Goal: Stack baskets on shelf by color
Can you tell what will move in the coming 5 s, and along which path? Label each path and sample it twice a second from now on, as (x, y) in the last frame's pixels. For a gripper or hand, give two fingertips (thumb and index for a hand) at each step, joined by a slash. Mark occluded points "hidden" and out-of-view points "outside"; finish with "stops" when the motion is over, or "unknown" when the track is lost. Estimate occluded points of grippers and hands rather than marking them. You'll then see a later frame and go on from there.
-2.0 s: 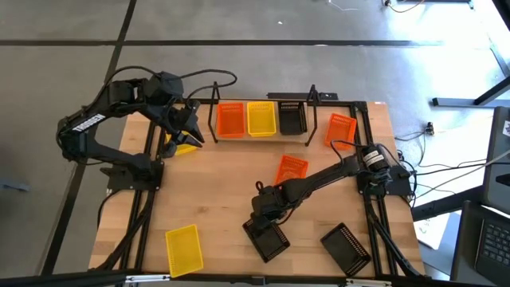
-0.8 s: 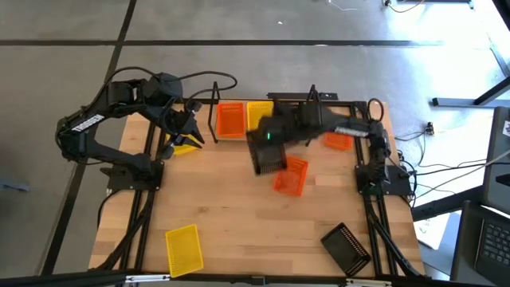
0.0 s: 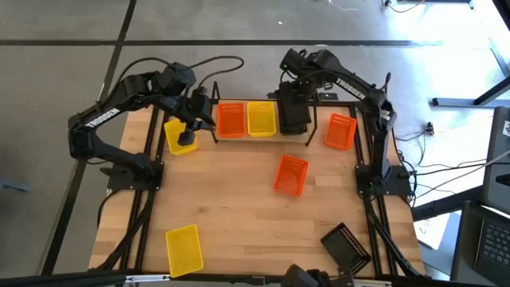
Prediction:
black basket: (293, 106) (290, 113) stops
yellow basket: (181, 136) (181, 136) (181, 136) (181, 136) (181, 136) (181, 136) (181, 136) (181, 136) (182, 136) (183, 127) (185, 112)
robot's left gripper: (216, 125)/(215, 128) (218, 120)/(218, 123) (218, 119)/(217, 122) (217, 120)/(216, 123) (204, 122)/(205, 124) (181, 130)/(183, 132) (186, 147)/(187, 149) (188, 148)/(189, 150) (187, 150)/(189, 152) (186, 150)/(186, 150) (192, 121)/(192, 121)
robot's right gripper: (302, 94)/(302, 94) (299, 98)/(299, 98) (295, 95)/(299, 94) (281, 102)/(284, 99) (289, 123)/(291, 119) (293, 121)/(295, 117) (292, 120)/(294, 115) stops

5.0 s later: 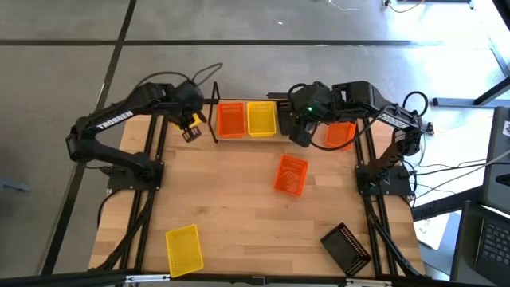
yellow basket: (185, 112) (227, 109) (259, 111) (259, 109) (258, 110) (258, 112) (261, 118) stops
robot's left gripper: (192, 121)/(192, 121) (233, 116)/(233, 116) (260, 125)/(260, 125) (258, 122)/(258, 122) (258, 122)/(258, 122) (258, 122)/(258, 123) (257, 124)/(258, 128) (247, 115)/(248, 118) (228, 100)/(228, 105) (221, 95)/(222, 99) (217, 88)/(219, 92)
robot's right gripper: (293, 116)/(295, 112) (297, 105)/(299, 101) (308, 108)/(311, 104) (313, 106)/(316, 102) (313, 106)/(316, 102) (313, 106)/(315, 102) (313, 106)/(315, 102) (308, 126)/(310, 121) (287, 168)/(289, 165) (282, 191)/(283, 188) (288, 193)/(289, 190)

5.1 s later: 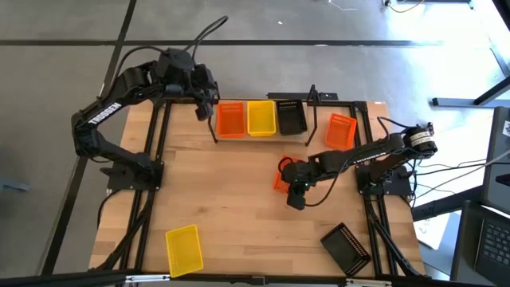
orange basket: (291, 175) (291, 175) (286, 172) (272, 150) (257, 103) (249, 105) (241, 108) (234, 114) (233, 116) stops
robot's left gripper: (217, 87)/(218, 91) (216, 86)/(217, 90) (215, 86)/(217, 90) (213, 90)/(214, 94) (212, 90)/(214, 94) (207, 83)/(209, 87) stops
robot's right gripper: (288, 193)/(288, 190) (287, 196)/(288, 193) (284, 194)/(285, 194) (268, 167)/(268, 167) (250, 117)/(250, 117) (236, 123)/(236, 123) (237, 125)/(237, 125) (235, 131)/(236, 127) (233, 123)/(234, 119) (240, 112)/(241, 110) (240, 112)/(241, 109)

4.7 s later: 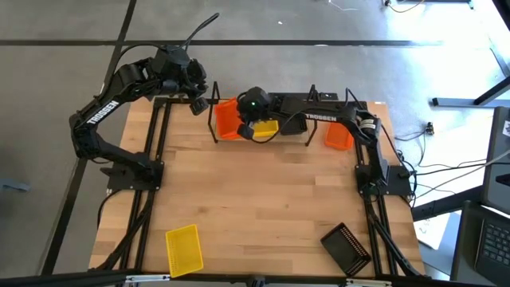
yellow basket: (184, 250) (184, 250) (184, 250) (184, 250) (184, 250) (184, 250) (184, 250) (184, 250) (180, 248) (180, 218) (211, 170)
robot's left gripper: (206, 82)/(208, 86) (203, 86)/(205, 90) (197, 121)/(199, 125) (185, 168)/(186, 171) (180, 196)/(180, 199) (182, 215)/(181, 219) (182, 226)/(181, 230) (182, 227)/(181, 231) (180, 229)/(180, 229) (177, 203)/(177, 203) (203, 149)/(203, 149)
robot's right gripper: (238, 117)/(239, 115) (239, 108)/(240, 106) (246, 120)/(246, 118) (257, 131)/(257, 131) (270, 150)/(270, 150) (282, 178)/(282, 178) (281, 176)/(281, 176) (281, 174)/(281, 173) (280, 169)/(280, 169) (284, 152)/(284, 151) (291, 132)/(291, 132)

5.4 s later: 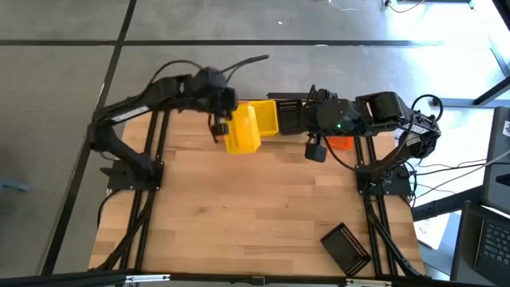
yellow basket: (241, 128) (262, 115) (261, 116) (262, 116) stops
hand: outside (218, 285)/(228, 279) (214, 276)/(231, 269) (214, 275)/(231, 267) outside outside outside outside outside outside outside
robot's left gripper: (236, 108)/(236, 108) (259, 96)/(259, 96) (259, 98)/(259, 98) (258, 97)/(258, 98) (256, 93)/(257, 96) (252, 95)/(253, 99) (241, 93)/(241, 97) (237, 96)/(238, 100) (235, 98)/(236, 101) (235, 97)/(236, 101) (229, 93)/(230, 97)
robot's right gripper: (297, 126)/(297, 126) (298, 120)/(298, 120) (298, 120)/(299, 120) (299, 117)/(299, 117) (300, 115)/(300, 115) (324, 116)/(324, 116) (337, 145)/(337, 145) (339, 153)/(341, 150) (334, 153)/(335, 149) (330, 150)/(332, 147) (331, 149)/(333, 146)

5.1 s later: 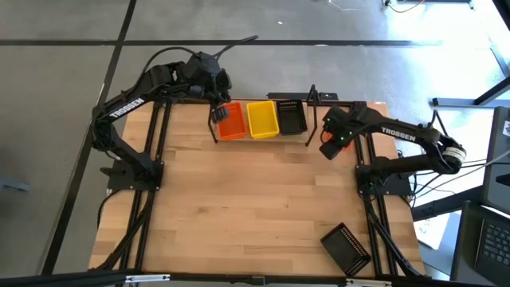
black basket: (292, 116) (292, 116) (292, 116) (288, 119) (284, 123) stops
yellow basket: (264, 118) (264, 118) (264, 118) (260, 120) (255, 123) stops
yellow basket: (263, 120) (263, 120) (263, 120) (260, 120) (255, 123) stops
orange basket: (339, 132) (339, 132) (339, 132) (342, 143) (344, 146) (348, 140) (326, 139) (291, 143) (278, 157) (272, 173) (276, 166)
wooden shelf with black frame: (263, 121) (263, 121) (263, 121) (260, 123) (255, 125) stops
robot's left gripper: (229, 92)/(230, 96) (228, 92)/(230, 95) (228, 92)/(230, 95) (228, 92)/(230, 95) (228, 93)/(229, 96) (228, 93)/(229, 97) (221, 99)/(222, 102) (221, 99)/(222, 102) (222, 99)/(222, 102) (223, 103)/(224, 106) (224, 104)/(225, 107)
robot's right gripper: (331, 148)/(334, 146) (329, 144)/(331, 142) (330, 147)/(332, 144) (325, 152)/(325, 152) (325, 157)/(325, 157) (336, 145)/(336, 145) (318, 137)/(318, 137) (293, 155)/(293, 155) (270, 184)/(270, 184) (267, 190)/(267, 190) (271, 177)/(271, 177)

